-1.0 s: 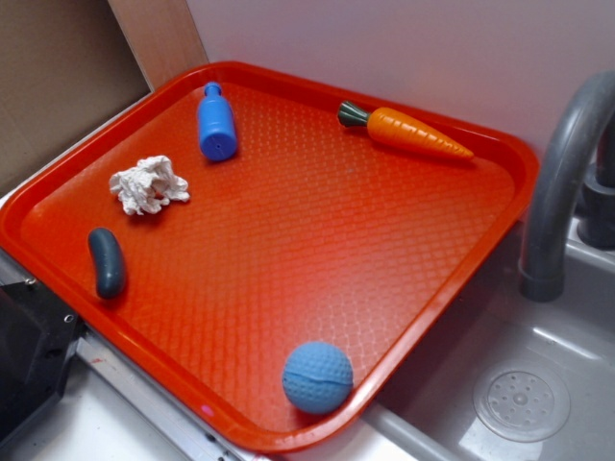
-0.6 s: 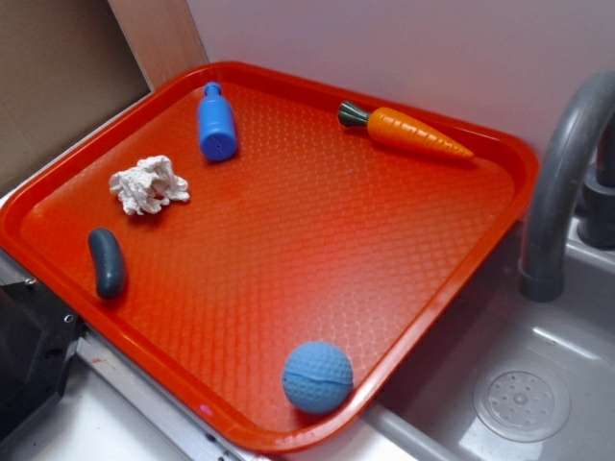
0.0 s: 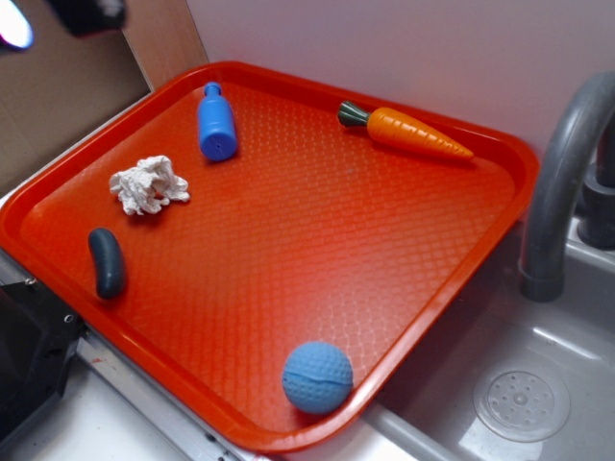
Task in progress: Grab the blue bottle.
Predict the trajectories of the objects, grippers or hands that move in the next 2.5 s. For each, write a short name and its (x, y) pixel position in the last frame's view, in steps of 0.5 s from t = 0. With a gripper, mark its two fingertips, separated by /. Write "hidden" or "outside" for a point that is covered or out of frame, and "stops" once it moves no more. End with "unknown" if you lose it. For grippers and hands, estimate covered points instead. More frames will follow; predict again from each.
blue plastic bottle: (216, 124) (216, 124) (216, 124) (216, 124) (219, 123) (198, 99)
robot's right gripper: (21, 36)/(98, 18) (115, 75)/(184, 42) (156, 98)/(219, 73) (185, 120)/(244, 102) (196, 129)/(247, 114) (189, 118)/(237, 113)

